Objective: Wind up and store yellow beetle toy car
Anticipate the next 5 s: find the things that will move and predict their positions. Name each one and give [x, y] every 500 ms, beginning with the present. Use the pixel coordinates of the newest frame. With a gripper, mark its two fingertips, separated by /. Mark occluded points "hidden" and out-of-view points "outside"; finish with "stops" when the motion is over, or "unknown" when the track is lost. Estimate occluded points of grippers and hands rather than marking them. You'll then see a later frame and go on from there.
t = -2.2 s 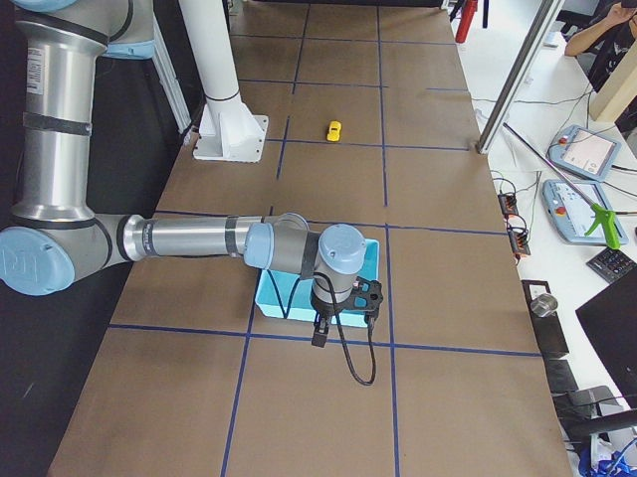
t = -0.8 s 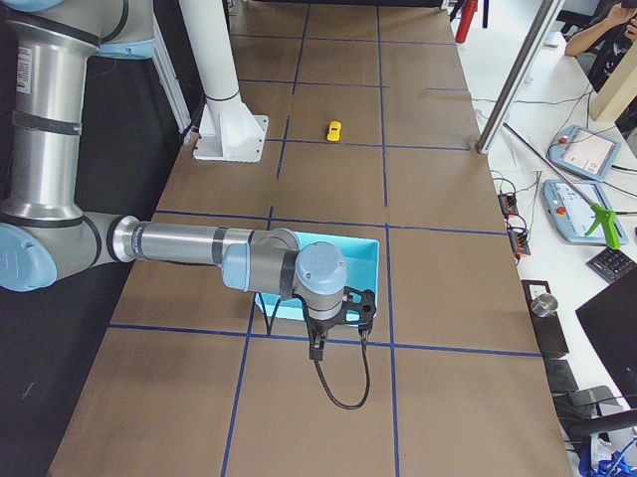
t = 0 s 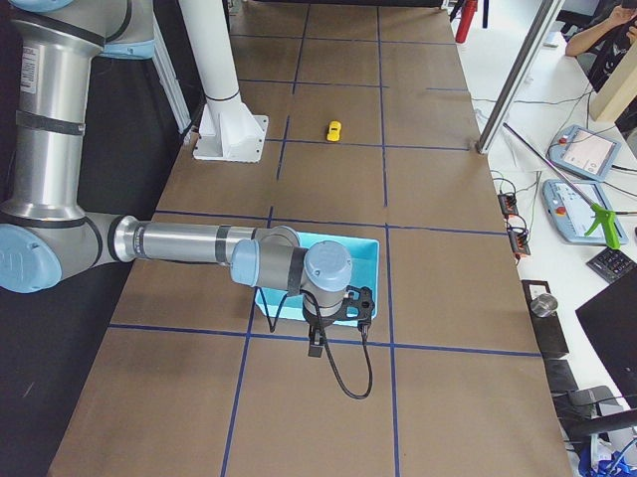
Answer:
robot's left gripper: outside/[336, 0] outside outside/[361, 1] [376, 19]/[363, 27] [366, 51]/[348, 57] [353, 82]/[333, 84] [347, 98]/[326, 98] [344, 113]/[323, 111] [342, 122]/[321, 121] [340, 131]/[319, 129] [340, 137]/[319, 135]
robot's right gripper: [318, 312]/[315, 348] [316, 319]/[316, 355] [316, 320]/[315, 357] stops

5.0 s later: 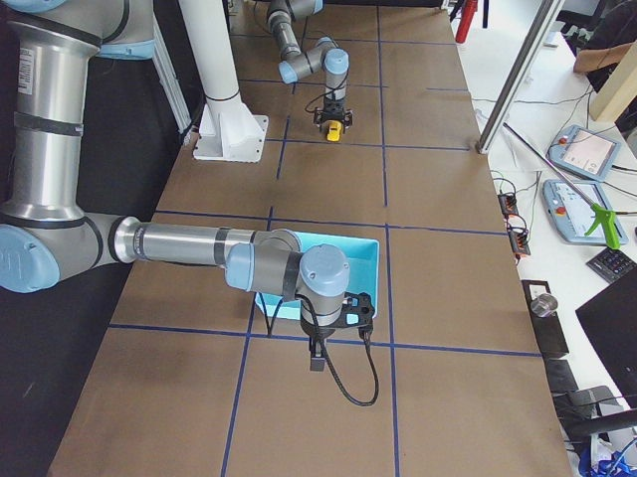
yellow beetle toy car: [334, 130] [334, 130] [334, 130] [334, 130] [337, 129] [339, 127] [341, 128] [342, 129] [344, 125] [346, 118] [345, 124]
robot's left gripper: [340, 137]/[319, 135] [339, 140]/[318, 138] [339, 142]/[319, 140] [337, 141]/[321, 140] [337, 139]/[326, 138] [342, 135]/[330, 135] [345, 138]/[333, 138] [346, 140]/[334, 140] [347, 138]/[335, 137] [349, 129]/[338, 129] [353, 119]/[339, 119]

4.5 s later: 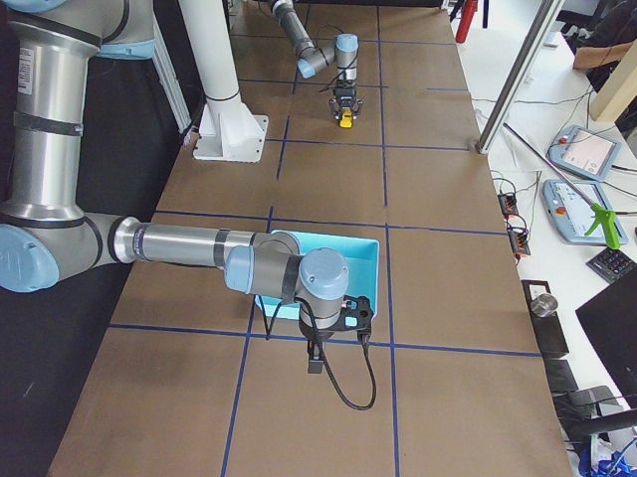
yellow beetle toy car: [346, 118] [345, 124] [340, 148] [328, 209] [324, 230] stops
robot's left gripper: [349, 129]/[338, 129] [353, 119]/[339, 119] [357, 111]/[337, 112] [358, 94]/[339, 96] [360, 71]/[344, 74] [364, 44]/[352, 50] [366, 21]/[362, 31] [361, 4]/[360, 14] outside/[347, 3] outside/[343, 1] outside/[341, 2]

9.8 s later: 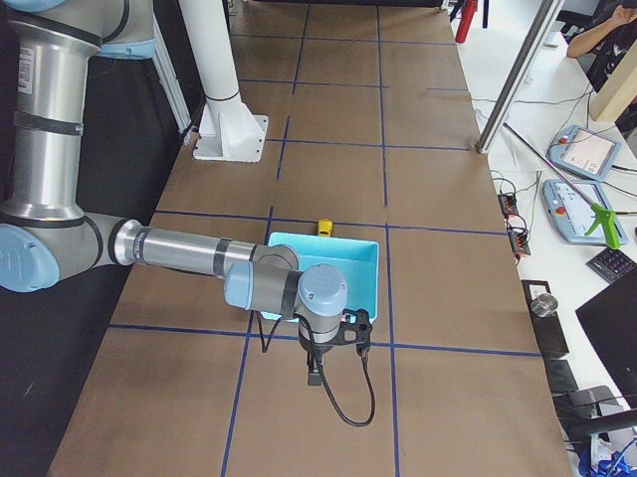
robot's right gripper: [315, 339]/[314, 376] [316, 338]/[314, 376] [320, 331]/[320, 368] [330, 298]/[334, 334] [337, 257]/[348, 288] [335, 218]/[354, 241] [318, 196]/[343, 207] [316, 207]/[343, 211] [314, 212]/[340, 216] [312, 217]/[337, 220] [310, 225]/[336, 229]

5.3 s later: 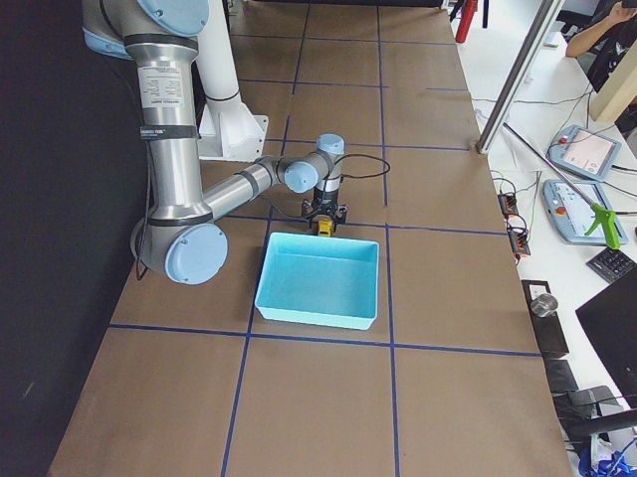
yellow beetle toy car: [324, 230] [325, 220] [325, 219] [324, 234] [325, 255] [328, 280] [328, 284] stops
robot's right gripper: [311, 227]/[334, 231] [321, 227]/[334, 229] [319, 203]/[333, 204] [318, 219]/[333, 219] [320, 259]/[335, 259] [322, 277]/[336, 277] [322, 284]/[336, 284] [322, 284]/[336, 285] [315, 275]/[340, 276] [313, 263]/[343, 269] [307, 288]/[334, 309]

